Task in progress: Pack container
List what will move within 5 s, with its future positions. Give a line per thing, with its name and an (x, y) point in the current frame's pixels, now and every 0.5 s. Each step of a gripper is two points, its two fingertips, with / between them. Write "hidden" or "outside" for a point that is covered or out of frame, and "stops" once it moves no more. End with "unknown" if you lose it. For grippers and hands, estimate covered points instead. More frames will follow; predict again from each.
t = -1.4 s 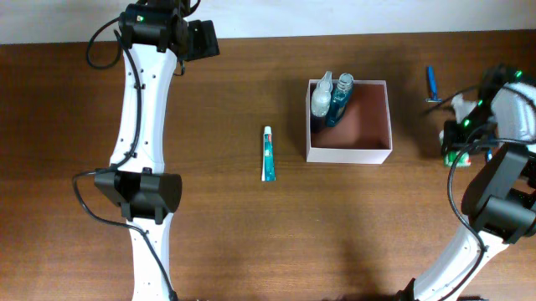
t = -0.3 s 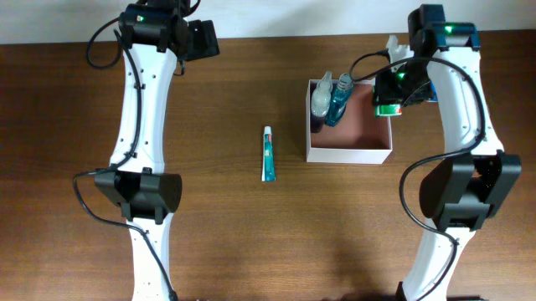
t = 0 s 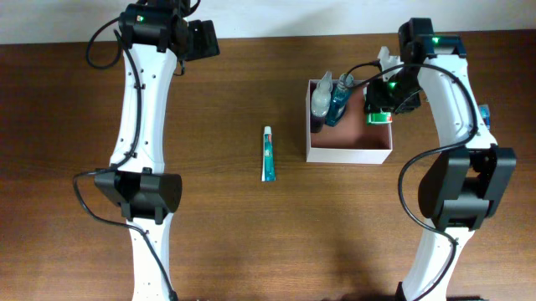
green and white soap box: (378, 108) (361, 119) (345, 130) (335, 137) stops
robot's right gripper: (365, 111)/(382, 111) (359, 114)/(382, 113) (400, 81)/(436, 84) (481, 101)/(527, 111) (487, 136)/(530, 137) (473, 150)/(513, 151) (464, 159)/(501, 162) (467, 150)/(502, 153) (471, 148)/(496, 151) (479, 149)/(488, 150) (488, 147)/(488, 147)

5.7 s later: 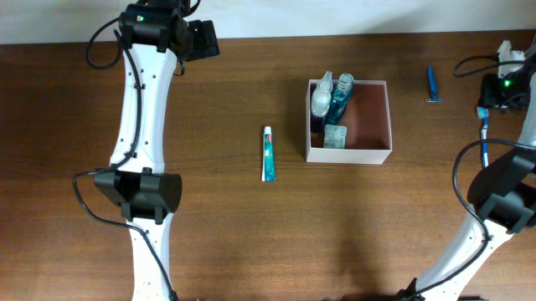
blue and white toothbrush: (484, 138) (484, 138) (484, 138) (484, 138) (483, 138) (479, 140) (449, 99) (399, 85) (381, 88) (366, 106) (362, 120)
robot's right gripper: (480, 105)/(491, 106) (475, 134)/(489, 137) (479, 137)/(493, 140) (476, 140)/(489, 143) (482, 142)/(483, 142) (477, 144)/(477, 144) (443, 102)/(443, 102) (394, 90)/(395, 91) (378, 91)/(379, 91) (366, 91)/(374, 93) (380, 89)/(389, 91)

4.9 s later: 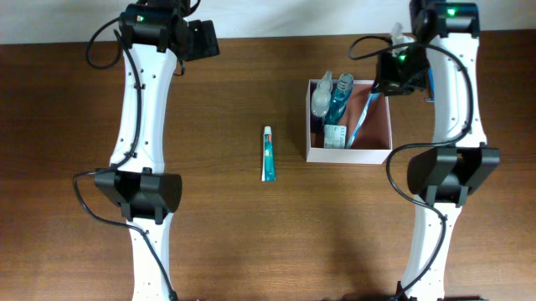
robot's left gripper: (167, 55)/(209, 46) (167, 55)/(209, 46) (167, 55)/(209, 46) (167, 55)/(209, 46) (167, 55)/(209, 46) (177, 89)/(219, 80) (225, 105)/(267, 104) (233, 126)/(271, 122) (238, 146)/(275, 144) (244, 153)/(280, 152) (244, 154)/(280, 153)
robot's right gripper: (373, 91)/(381, 93) (405, 66)/(436, 76) (440, 63)/(481, 68) (468, 75)/(511, 83) (498, 92)/outside stops

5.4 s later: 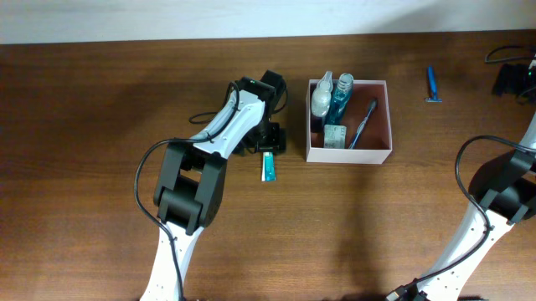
toothpaste tube: (268, 155) (262, 156) (260, 152) (269, 105) (314, 74) (362, 93) (372, 117) (373, 130) stops
robot's left gripper: (245, 155)/(278, 154) (256, 155)/(267, 155) (257, 156)/(264, 156) (266, 103)/(274, 103) (311, 56)/(320, 57) (375, 83)/(384, 87) (367, 100)/(378, 106) (353, 86)/(383, 103) (180, 29)/(232, 24) (113, 67)/(158, 52) (107, 79)/(148, 64)
robot's right gripper: (499, 93)/outside (499, 93)/outside (499, 93)/outside (499, 93)/outside (499, 93)/outside (499, 93)/outside (499, 93)/outside (499, 93)/outside (499, 93)/outside (499, 93)/outside (469, 78)/(503, 94)

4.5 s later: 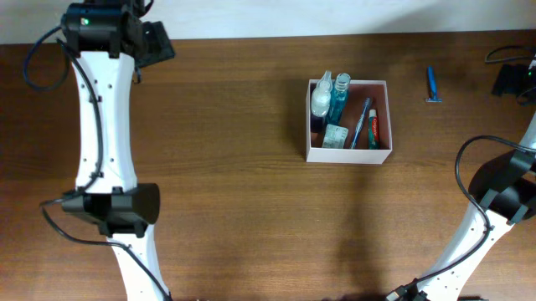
blue razor: (432, 85) (432, 85) (432, 85) (432, 85) (432, 85) (432, 85) (432, 85) (432, 85) (433, 85) (433, 86) (437, 76)
robot's left gripper: (113, 67)/(158, 52) (107, 79)/(148, 64) stops
robot's right gripper: (499, 93)/outside (469, 78)/(503, 94) (457, 48)/(491, 59) (457, 20)/(497, 23) (433, 54)/(469, 57) (421, 70)/(454, 71) (410, 85)/(442, 84) (419, 86)/(436, 85) (427, 83)/(431, 83) (429, 83)/(429, 83) (434, 71)/(434, 71)

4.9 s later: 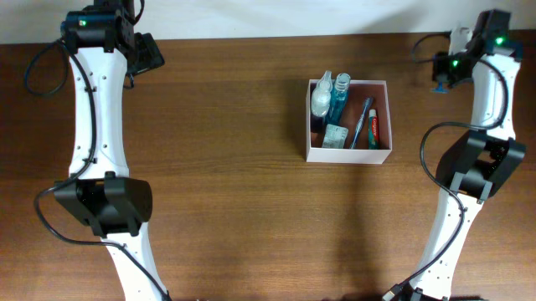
blue razor: (439, 75) (429, 77) (412, 63) (388, 97) (367, 124) (356, 130) stops
robot's right gripper: (435, 71)/(435, 71) (425, 76)/(426, 76) (410, 56)/(410, 56) (381, 104)/(381, 104) (368, 110)/(373, 111) (363, 108)/(379, 112) (409, 104)/(444, 122) (453, 98)/(497, 119) (467, 135)/(523, 156) (467, 186)/(533, 201) (462, 242)/outside

